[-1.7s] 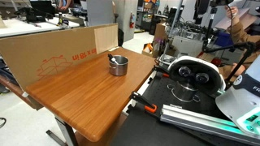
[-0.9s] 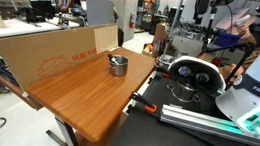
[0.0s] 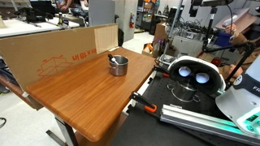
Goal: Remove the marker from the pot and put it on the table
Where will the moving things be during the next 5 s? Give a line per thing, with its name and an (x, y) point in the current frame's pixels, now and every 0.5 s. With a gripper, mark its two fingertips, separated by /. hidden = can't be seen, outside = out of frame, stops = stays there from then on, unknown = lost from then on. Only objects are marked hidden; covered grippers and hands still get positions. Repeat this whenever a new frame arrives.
gripper: (191, 13)/(192, 16) (177, 9)/(177, 10) (161, 12)/(158, 12) (136, 22)/(127, 24) (128, 23)/(117, 25) (130, 30)/(119, 33) (132, 35)/(122, 38) (129, 37)/(120, 42) (121, 43)/(112, 48) (119, 49)/(109, 56) (115, 53)/(107, 59)

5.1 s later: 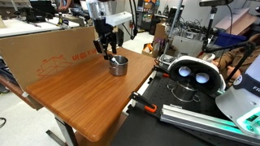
white marker with black cap: (116, 63) (117, 62) (117, 57) (117, 51) (122, 47) (127, 42) (129, 45) (130, 51) (130, 54) (130, 55) (129, 56)
gripper: (114, 53)/(107, 59) (111, 55)/(109, 56) (110, 54)/(109, 55) (110, 42)/(109, 43) (117, 27)/(115, 28) (122, 31)/(121, 31) (123, 39)/(121, 39) (124, 46)/(122, 47) (124, 49)/(123, 50) (124, 48)/(121, 50) (125, 45)/(118, 50)

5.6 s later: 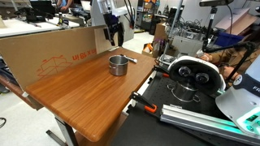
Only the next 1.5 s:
gripper: (122, 40)/(114, 45) (122, 29)/(113, 32) (124, 27)/(115, 30) (124, 27)/(115, 30)

